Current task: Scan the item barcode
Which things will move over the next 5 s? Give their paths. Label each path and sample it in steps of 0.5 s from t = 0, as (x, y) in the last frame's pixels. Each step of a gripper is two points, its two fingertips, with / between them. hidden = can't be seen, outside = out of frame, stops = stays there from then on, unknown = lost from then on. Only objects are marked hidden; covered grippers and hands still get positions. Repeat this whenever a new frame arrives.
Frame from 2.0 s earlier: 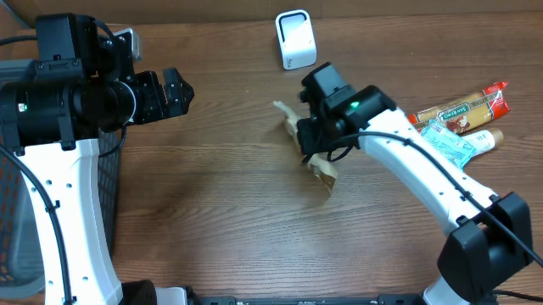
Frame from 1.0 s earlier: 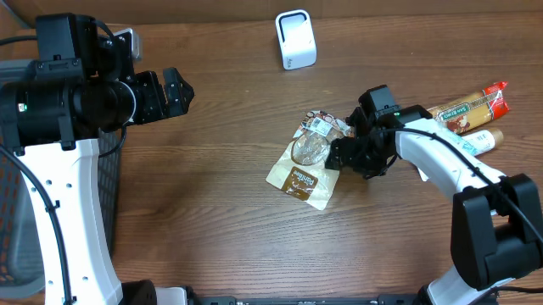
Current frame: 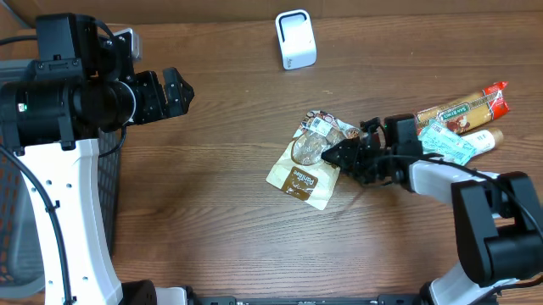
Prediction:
beige and brown snack pouch: (311, 158) (299, 155) (288, 156) (277, 163) (271, 163) (267, 162) (276, 165) (293, 140) (310, 94) (326, 48) (329, 32)
robot's right gripper: (320, 159)/(333, 168) (302, 161)/(308, 164) (298, 171)/(298, 171) (290, 170)/(294, 170) (279, 162)/(293, 164) (276, 161)/(276, 161) (285, 174)/(285, 174) (290, 157)/(290, 157) (298, 148)/(298, 148) (332, 48)/(332, 48) (323, 25)/(323, 25)

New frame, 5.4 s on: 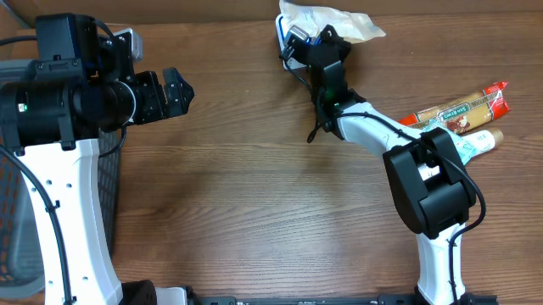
beige and brown snack pouch: (328, 25) (327, 26) (330, 29) (366, 50) (440, 91) (433, 137) stops
robot's right gripper: (328, 29)/(328, 29) (326, 29)/(326, 29) (327, 31)/(327, 31) (362, 44)/(362, 44) (450, 92)/(450, 92) (449, 119)/(464, 137) (460, 105)/(489, 129) (403, 147)/(445, 128) (401, 152)/(444, 129) (415, 101)/(469, 86) (409, 152)/(459, 138)

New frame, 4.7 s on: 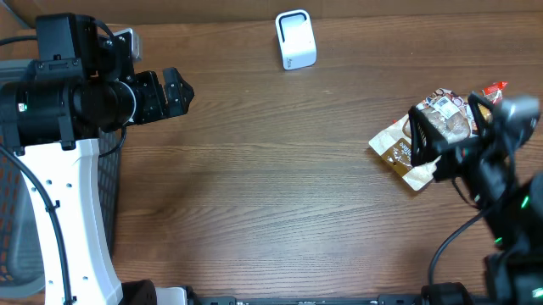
robot's left gripper: (142, 102)/(190, 92) (142, 102)/(190, 92) (142, 102)/(190, 92) (142, 102)/(190, 92) (142, 102)/(190, 92) (141, 93)/(189, 84) (164, 90)/(216, 101) (173, 153)/(221, 169) (175, 173)/(220, 186) stops
robot's right gripper: (417, 114)/(472, 99) (405, 163)/(453, 153) (395, 176)/(438, 170) stops

